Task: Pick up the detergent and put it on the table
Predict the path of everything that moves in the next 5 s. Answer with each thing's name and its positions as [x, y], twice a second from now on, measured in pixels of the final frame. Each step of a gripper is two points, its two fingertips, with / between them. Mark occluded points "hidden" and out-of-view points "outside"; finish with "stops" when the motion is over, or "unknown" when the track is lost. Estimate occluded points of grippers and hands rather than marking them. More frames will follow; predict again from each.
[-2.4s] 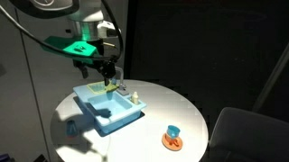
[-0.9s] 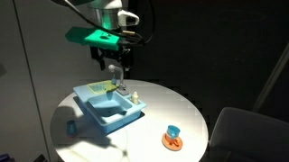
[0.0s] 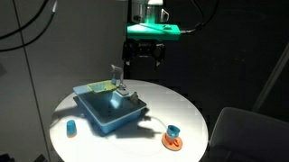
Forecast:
gripper: [153, 71]/[131, 70] [155, 73]/[136, 74] [148, 79]/[131, 81] [147, 85]/[132, 87] [145, 90]/[131, 92] [145, 91]/[132, 94] [142, 90]/[128, 93] [139, 91]/[126, 94] [139, 95]/[126, 98] [141, 95]/[128, 98] [141, 97]/[130, 99]

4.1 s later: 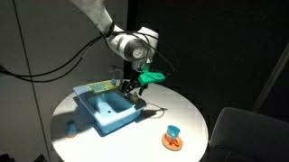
cream detergent bottle: [135, 99] [135, 99] [135, 99] [135, 98] [135, 96] [135, 91] [136, 86] [137, 82] [139, 82] [140, 87] [139, 94]
gripper: [139, 95]/[126, 98] [141, 95]/[128, 99] [140, 97]/[131, 100] [137, 98]/[133, 99] [136, 97]/[132, 98] [136, 91]/[132, 92] [138, 83]/[134, 85] [139, 80]/[134, 81] [141, 79]/[135, 80] [143, 84]/[137, 85] [142, 91]/[135, 91]

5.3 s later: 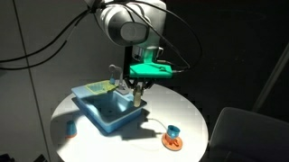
cream detergent bottle: [138, 97] [137, 107] [135, 114] [137, 124] [139, 133] [141, 138] [141, 139] [141, 139] [141, 138] stops
gripper: [140, 95]/[134, 94] [140, 104]/[133, 104] [139, 112]/[132, 111] [142, 123]/[134, 121] [143, 132]/[136, 131] [145, 135]/[137, 134] [145, 136]/[138, 135] [144, 136]/[137, 135] [145, 135]/[138, 134] [145, 135]/[139, 134] [150, 134]/[137, 132]

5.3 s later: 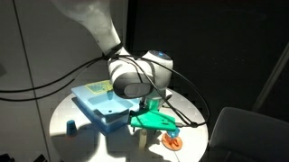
gripper: [153, 133]/[134, 130] [154, 130]/[134, 128] [155, 120]/[135, 118] [152, 109]/[134, 107] [149, 99]/[132, 95] [138, 99]/[123, 91] [129, 96]/[114, 87] [126, 88]/[110, 82] [124, 81]/[109, 77] [119, 77]/[104, 72] [116, 74]/[101, 68]

